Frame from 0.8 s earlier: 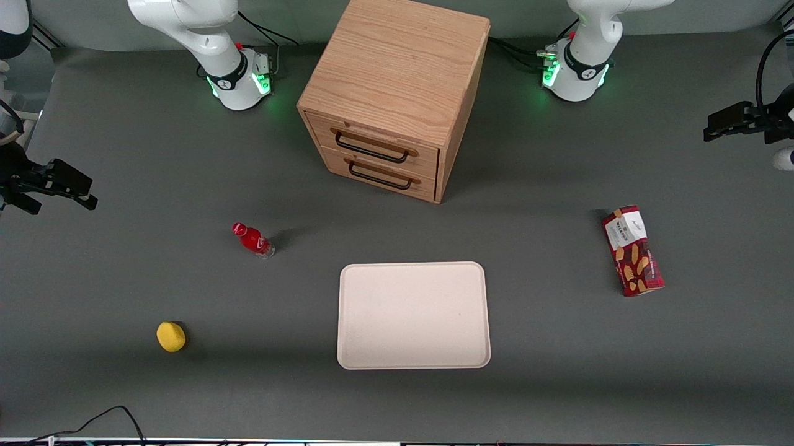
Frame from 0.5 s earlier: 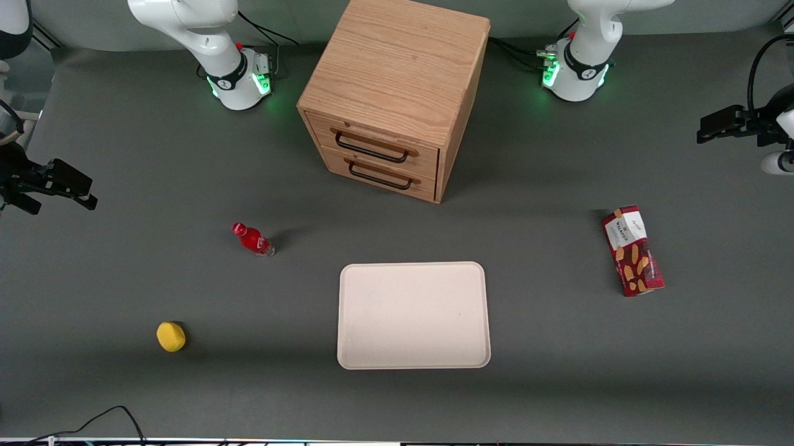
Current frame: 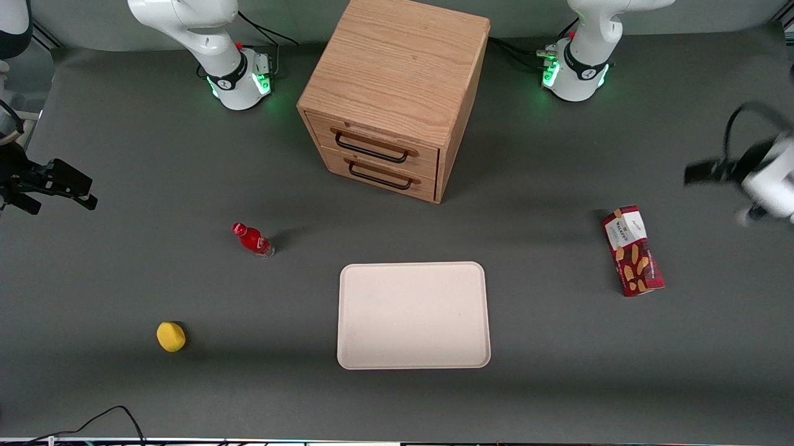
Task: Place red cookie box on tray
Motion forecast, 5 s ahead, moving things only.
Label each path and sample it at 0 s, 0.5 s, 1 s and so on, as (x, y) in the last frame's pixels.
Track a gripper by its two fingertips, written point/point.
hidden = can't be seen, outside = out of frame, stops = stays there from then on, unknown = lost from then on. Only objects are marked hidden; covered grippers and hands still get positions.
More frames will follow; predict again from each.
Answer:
red cookie box: (634, 250) (634, 250) (634, 251) (604, 247) (573, 243) (515, 278) (480, 311) (473, 313) stops
gripper: (687, 178)/(739, 179) (626, 244)/(663, 246) (626, 251)/(641, 252) (649, 246)/(653, 246) (649, 216)/(654, 216) (504, 280)/(508, 279) (475, 315)/(478, 315) (485, 309)/(514, 305) (590, 241)/(637, 236) (700, 151)/(755, 153) (688, 130)/(740, 132)

